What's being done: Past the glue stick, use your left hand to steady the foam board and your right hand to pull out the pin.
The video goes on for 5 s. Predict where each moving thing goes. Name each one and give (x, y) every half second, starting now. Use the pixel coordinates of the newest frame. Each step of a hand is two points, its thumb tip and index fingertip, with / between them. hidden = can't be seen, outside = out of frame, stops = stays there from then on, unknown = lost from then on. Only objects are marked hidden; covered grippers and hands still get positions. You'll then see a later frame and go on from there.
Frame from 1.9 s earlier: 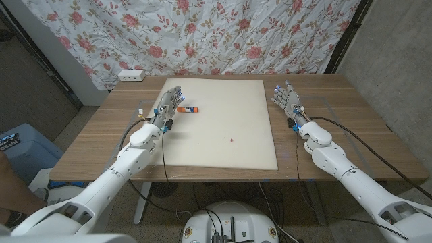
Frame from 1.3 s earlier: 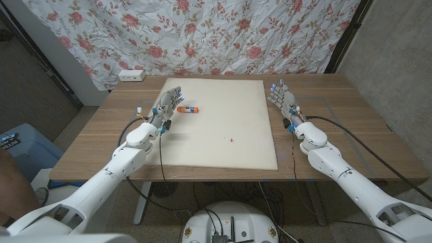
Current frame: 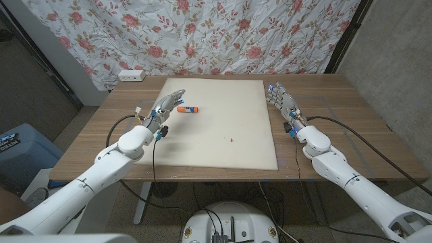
left robot hand: (182, 101)/(185, 90) (186, 99)/(189, 92) (190, 101)/(192, 96) (196, 108)/(196, 102) (202, 116)/(202, 108) (208, 125)/(208, 115) (212, 133)/(212, 122) (214, 139)/(213, 129) (214, 144)/(213, 133) (215, 147)/(213, 136) (215, 148)/(214, 137)
right robot hand: (277, 82)/(270, 86) (279, 81)/(272, 84) (280, 81)/(273, 85) (281, 83)/(274, 86) (282, 85)/(275, 88) stops

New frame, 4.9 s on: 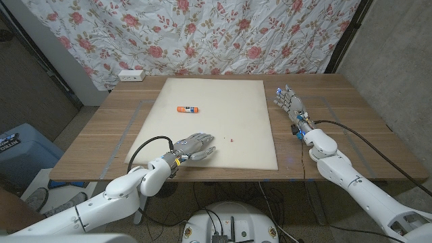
right robot hand: (286, 85)/(279, 88) (282, 85)/(275, 88) (276, 89)/(271, 89) (270, 93)/(266, 91) (262, 97)/(260, 92) (254, 102)/(253, 96) (248, 109)/(248, 98) (244, 116)/(244, 101) (242, 123)/(240, 106) (241, 128)/(239, 109) (240, 132)/(237, 113)

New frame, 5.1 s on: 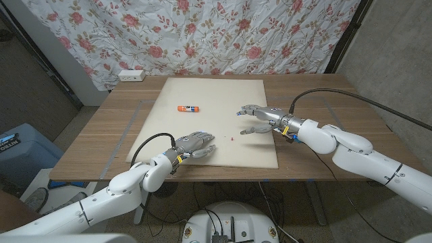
right robot hand: (240, 133)/(237, 114) (242, 136)/(237, 117) (241, 139)/(236, 122) (239, 140)/(234, 124) (236, 141)/(232, 126) (234, 141)/(230, 127) (233, 142)/(229, 129) (233, 142)/(229, 131) (233, 142)/(230, 132) (233, 141)/(231, 134) (233, 142)/(232, 136)

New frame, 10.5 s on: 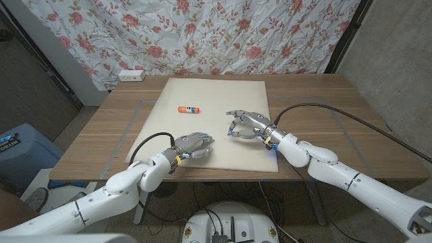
small red push pin: (229, 134) (230, 132) (231, 130) (233, 128) (236, 127) (238, 126) (241, 126) stops
left robot hand: (212, 148)/(214, 140) (210, 148)/(214, 139) (209, 144)/(213, 135) (207, 134)/(211, 126) (205, 121)/(207, 115) (200, 113)/(200, 107) (194, 106)/(195, 101) (190, 102)/(190, 97) (184, 101)/(184, 96) (178, 100)/(178, 95) (175, 100)/(175, 95)
right robot hand: (228, 134)/(229, 133) (229, 132)/(230, 131) (230, 131)/(232, 129) (232, 129)/(234, 127) (235, 128)/(237, 126) (238, 126)/(240, 124) (240, 126)/(242, 124) stops

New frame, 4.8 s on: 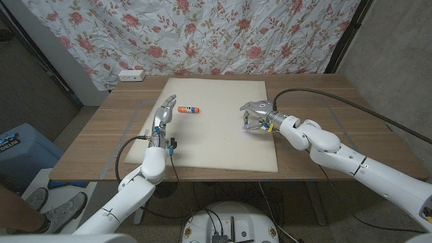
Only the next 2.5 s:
right robot hand: (243, 128)/(246, 126) (240, 128)/(244, 125) (240, 128)/(241, 122) (239, 127)/(240, 118) (238, 126)/(239, 115) (236, 125)/(238, 111)

